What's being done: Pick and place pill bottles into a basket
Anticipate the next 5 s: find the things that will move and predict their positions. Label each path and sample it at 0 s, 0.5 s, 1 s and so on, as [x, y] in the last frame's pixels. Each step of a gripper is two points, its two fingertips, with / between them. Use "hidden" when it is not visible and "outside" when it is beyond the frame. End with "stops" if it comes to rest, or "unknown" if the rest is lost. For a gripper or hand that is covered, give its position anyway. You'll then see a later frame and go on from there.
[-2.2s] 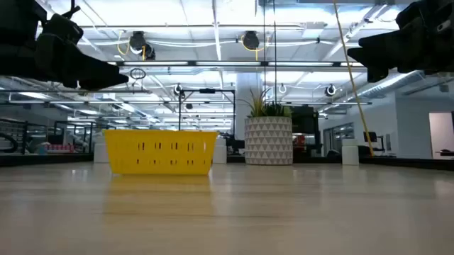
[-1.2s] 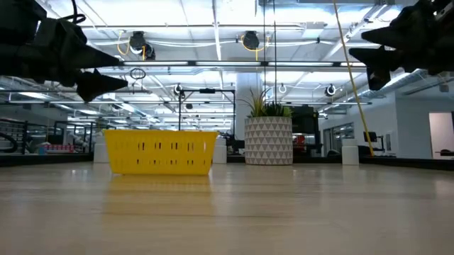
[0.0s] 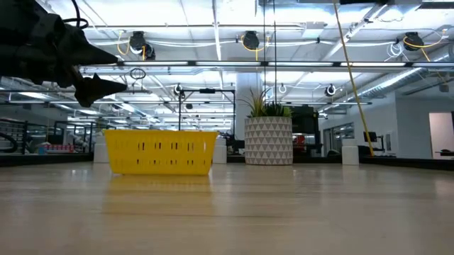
robot's left gripper: [127, 88]/[118, 61] [126, 86]/[112, 56] [122, 82]/[101, 49] [121, 82]/[99, 47] [121, 81]/[99, 47] [121, 82]/[99, 47] [121, 81]/[98, 47] [119, 83]/[95, 48] [117, 89]/[94, 55] stops
robot's right gripper: outside/[340, 2] [351, 31]/[357, 31] [340, 75]/[349, 74] [335, 98]/[344, 99] [336, 108]/[349, 109] [344, 127]/[359, 129] [343, 125]/[357, 125] [334, 109]/[348, 110] [329, 112]/[342, 114] [332, 125]/[345, 127] [334, 135]/[347, 136]

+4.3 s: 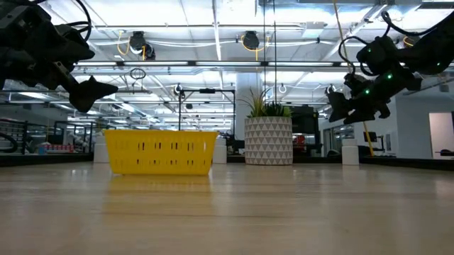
robot's left gripper: [117, 90]/[94, 57] [117, 90]/[94, 57] [117, 91]/[94, 57] [116, 90]/[91, 55] [115, 90]/[91, 55] [115, 91]/[90, 56] [114, 91]/[88, 55] [112, 90]/[85, 53] [112, 90]/[85, 54] [112, 90]/[85, 53] [106, 87]/[73, 47]
robot's right gripper: [330, 120]/[344, 122] [333, 132]/[347, 133] [334, 135]/[347, 135] [335, 132]/[348, 132] [339, 137]/[353, 136] [340, 138]/[354, 137] [341, 141]/[355, 139] [341, 141]/[356, 139] [342, 142]/[357, 141] [345, 146]/[356, 144] [345, 147]/[357, 145]

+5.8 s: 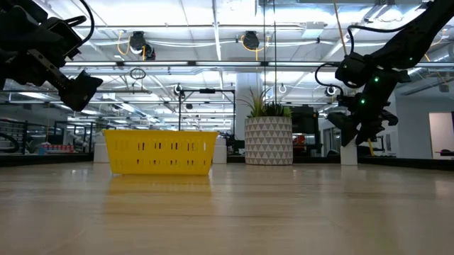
robot's left gripper: [100, 83]/[61, 41] [100, 83]/[61, 41] [100, 83]/[62, 41] [96, 82]/[55, 38] [92, 79]/[46, 34] stops
robot's right gripper: [344, 145]/[356, 143] [345, 148]/[359, 146] [343, 147]/[357, 146] [342, 149]/[356, 148] [338, 150]/[356, 148] [339, 152]/[356, 150] [338, 151]/[356, 150] [338, 155]/[356, 152] [337, 154]/[355, 153] [337, 156]/[355, 154] [340, 156]/[352, 154]

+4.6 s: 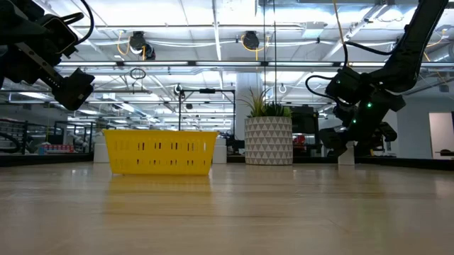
white pill bottle: [346, 152] [344, 152] [326, 115] [307, 77] [289, 40] [272, 40] [256, 40] [240, 40] [236, 38] [232, 37] [228, 34]
robot's left gripper: [92, 80]/[46, 34] [91, 80]/[46, 33] [91, 80]/[46, 33] [91, 80]/[46, 33] [92, 80]/[48, 34] [89, 45]/outside [122, 51]/[101, 18] [157, 59]/[152, 37] [186, 47]/[186, 24] [206, 47]/[206, 25] [212, 44]/[212, 23]
robot's right gripper: [336, 156]/[354, 154] [340, 155]/[350, 154] [327, 135]/[336, 137] [319, 98]/[325, 103] [286, 40]/[290, 48] [245, 46]/[249, 54] [237, 39]/[240, 48] [238, 40]/[241, 49] [237, 33]/[239, 43] [232, 38]/[233, 45] [230, 38]/[232, 46]

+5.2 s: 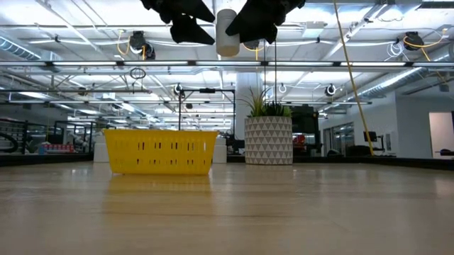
white pill bottle: [228, 33] [225, 40] [226, 41] [226, 41] [226, 41] [224, 44] [215, 52] [208, 68] [204, 96] [199, 120] [197, 132]
robot's left gripper: [214, 44]/[213, 22] [219, 39]/[218, 16] [230, 43]/[229, 21] [229, 45]/[228, 24] [229, 41]/[228, 26] [229, 38]/[229, 28] [218, 50]/[218, 41] [213, 67]/[212, 59] [211, 89]/[209, 83] [205, 110]/[204, 106] [200, 122]/[200, 118]
robot's right gripper: [228, 36]/[230, 44] [225, 43]/[227, 50] [227, 44]/[228, 51] [227, 44]/[229, 51] [227, 44]/[228, 51] [226, 43]/[228, 51] [244, 38]/[245, 49] [261, 56]/[262, 62] [259, 60]/[260, 65] [257, 56]/[258, 61] [256, 54]/[257, 60]

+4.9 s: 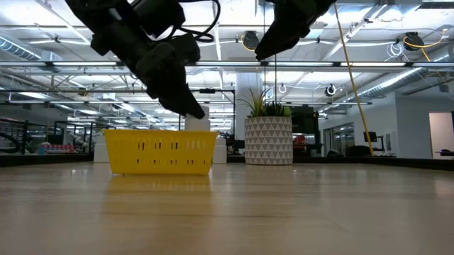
white pill bottle: [197, 131] [194, 138] [194, 145] [197, 146] stops
robot's left gripper: [202, 120]/[202, 116] [198, 127]/[198, 123] [200, 132]/[200, 129] [203, 133]/[201, 127] [205, 112]/[203, 104] [193, 94]/[190, 91] [194, 101]/[193, 101] [206, 110]/[208, 108] [214, 115]/[221, 112] [211, 122]/[219, 120] [215, 128]/[224, 126]

